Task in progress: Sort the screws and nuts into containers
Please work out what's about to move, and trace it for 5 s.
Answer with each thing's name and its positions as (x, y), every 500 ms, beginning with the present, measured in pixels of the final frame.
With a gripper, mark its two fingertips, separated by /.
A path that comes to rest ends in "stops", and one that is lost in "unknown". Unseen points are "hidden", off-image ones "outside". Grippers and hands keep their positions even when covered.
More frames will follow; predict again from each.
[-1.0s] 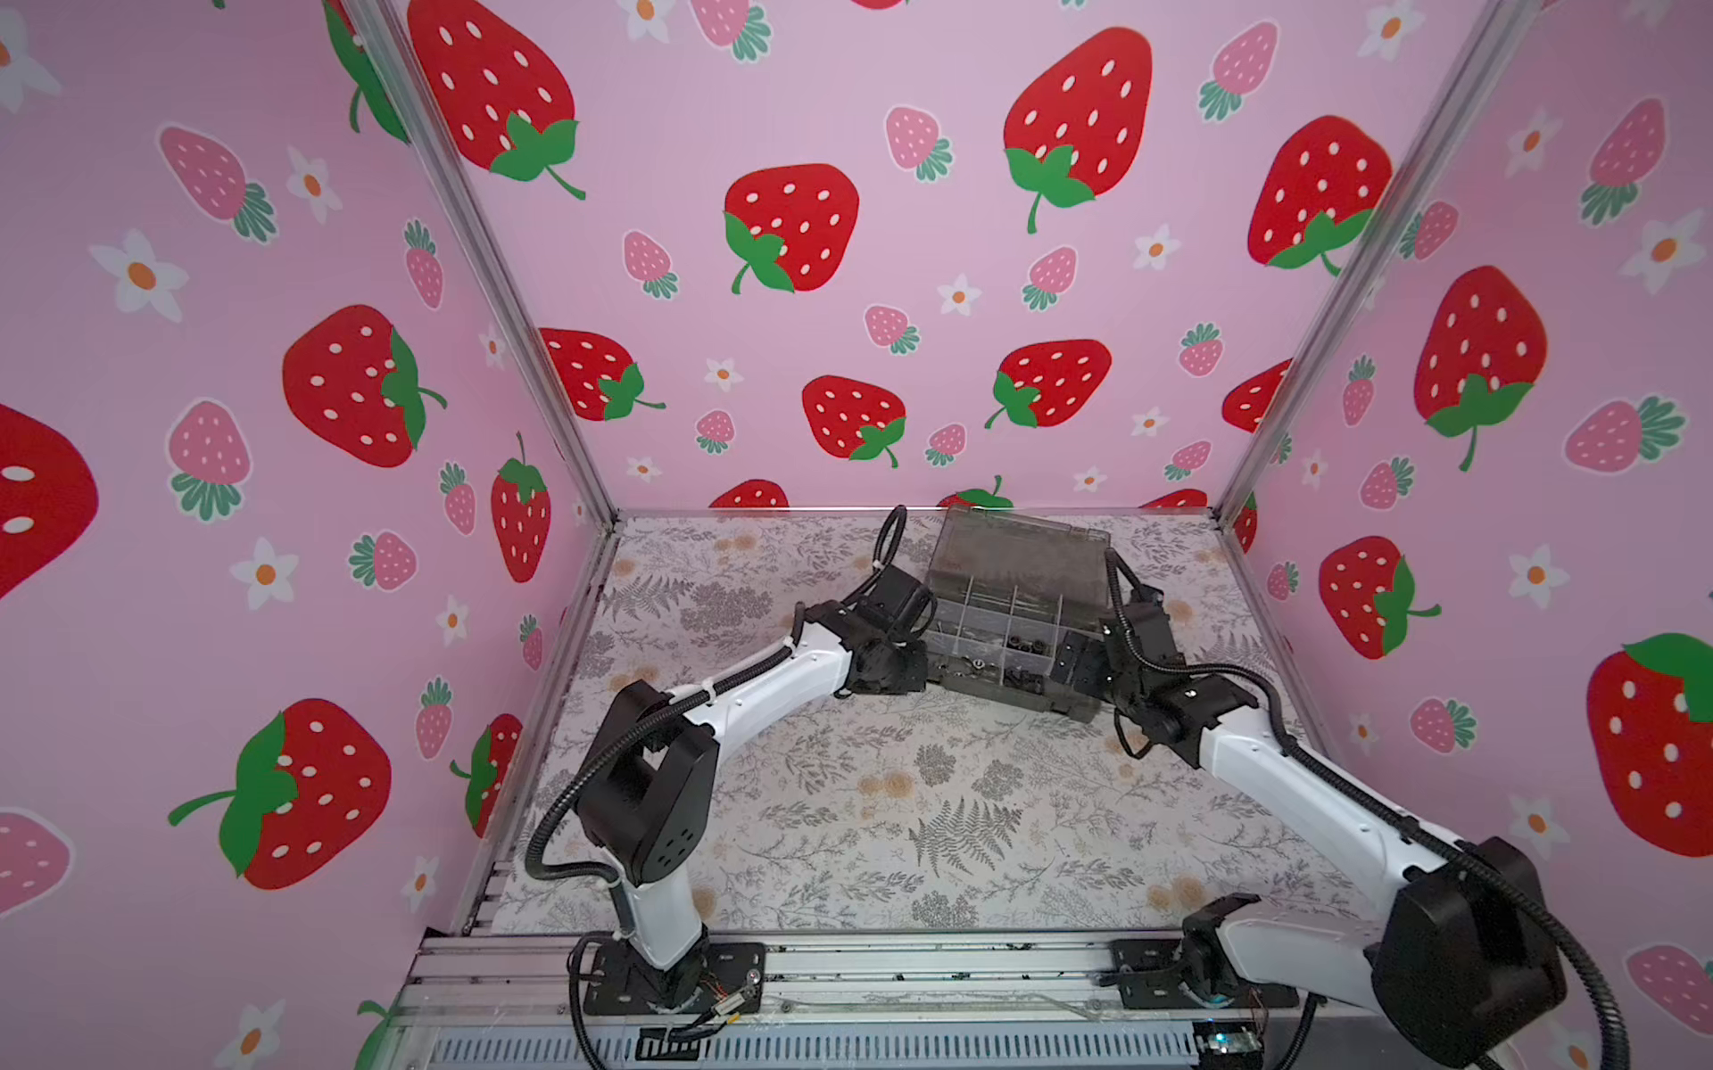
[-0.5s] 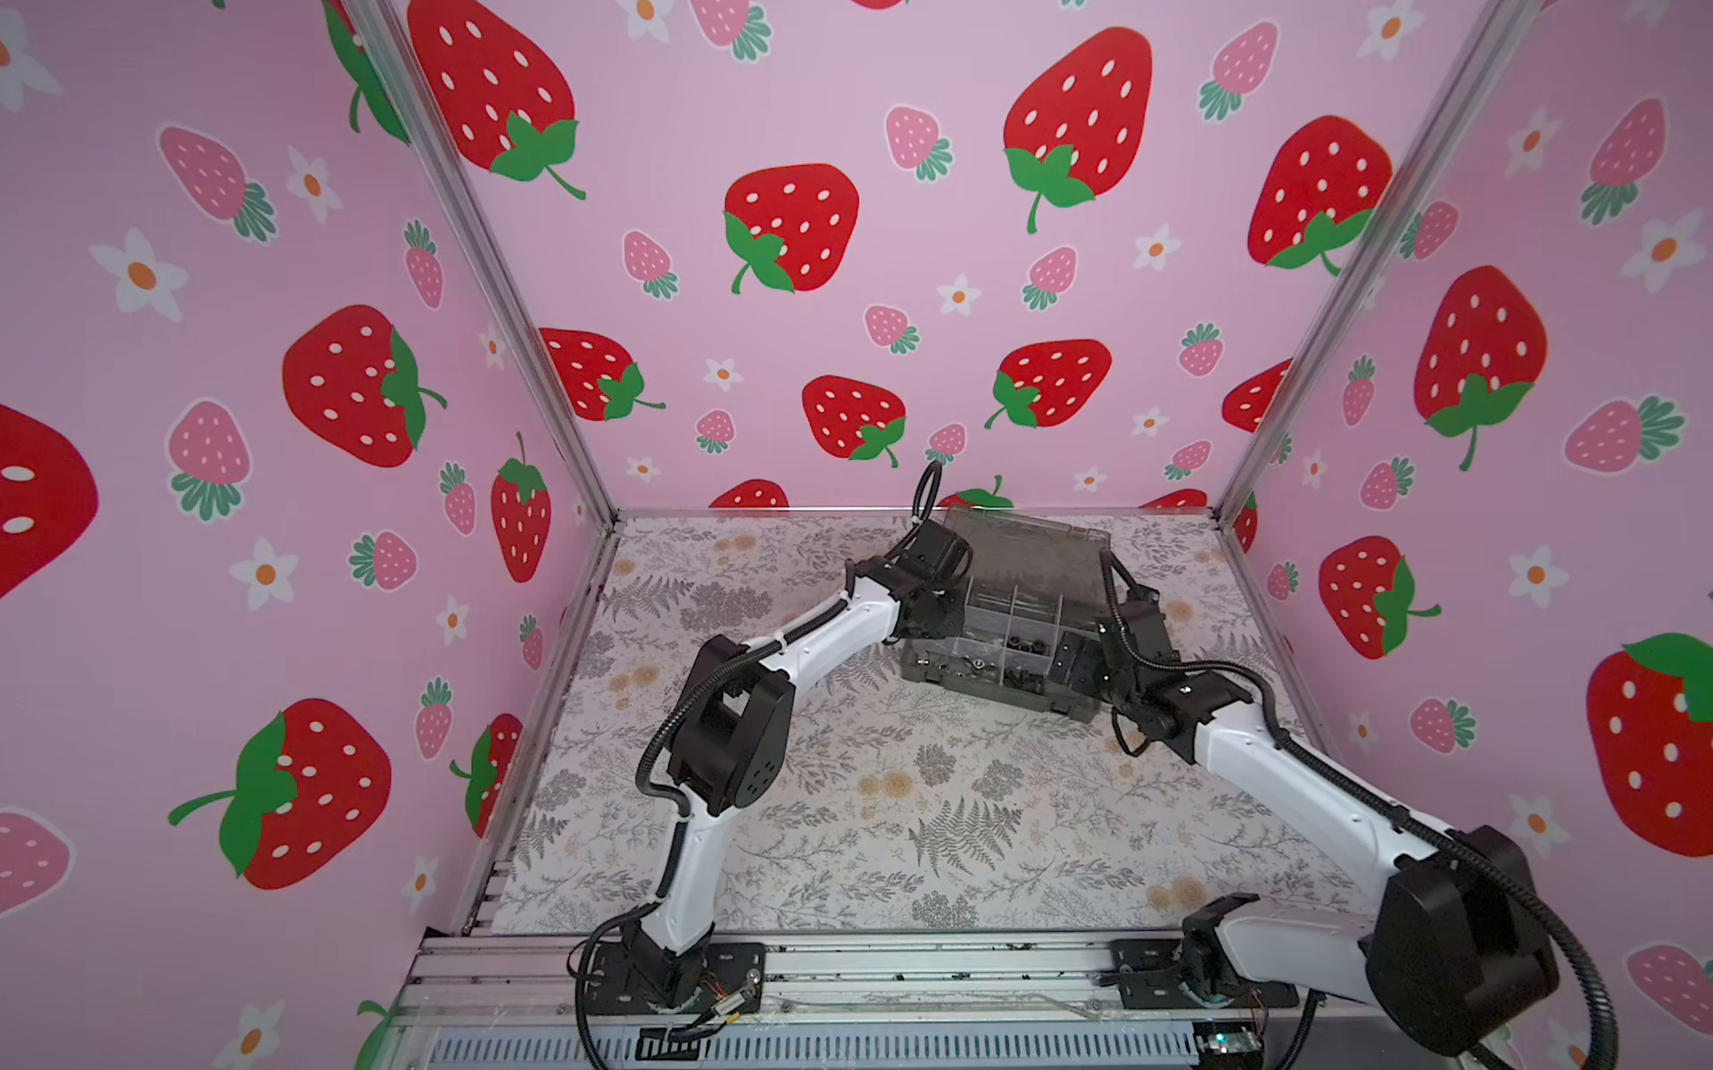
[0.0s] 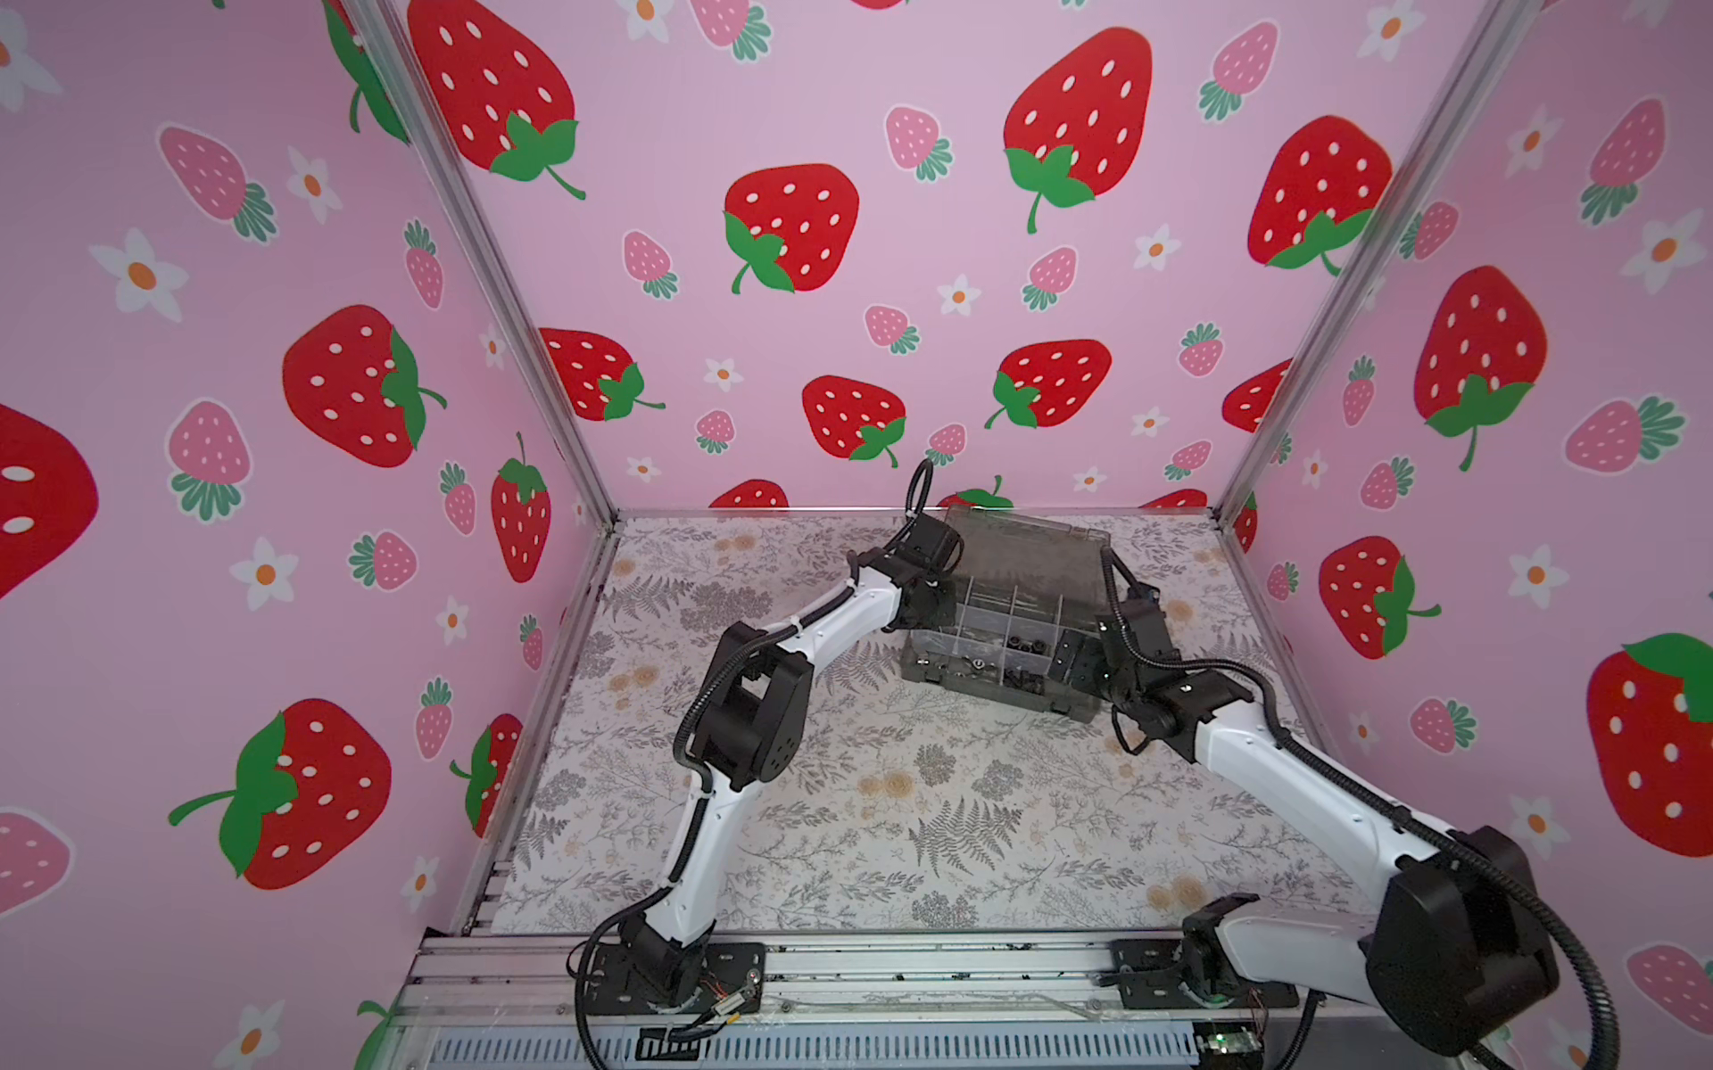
robot's left gripper: (935, 615)/(938, 615) (929, 611)/(955, 610) (851, 628)/(917, 625) (733, 668)/(806, 654) (636, 711)/(710, 680) (614, 717)/(685, 687) (628, 709)/(697, 685) (646, 689)/(711, 670) (691, 656)/(751, 653) (705, 656)/(763, 659) (708, 656)/(766, 660)
robot's right gripper: (1059, 648)/(1123, 672) (1060, 648)/(1124, 672) (1075, 643)/(1143, 666) (1102, 646)/(1174, 670) (1121, 648)/(1197, 664) (1125, 662)/(1204, 666) (1150, 679)/(1226, 688) (1140, 676)/(1215, 680) (1125, 688)/(1196, 688) (1126, 639)/(1196, 642) (1124, 644)/(1193, 646)

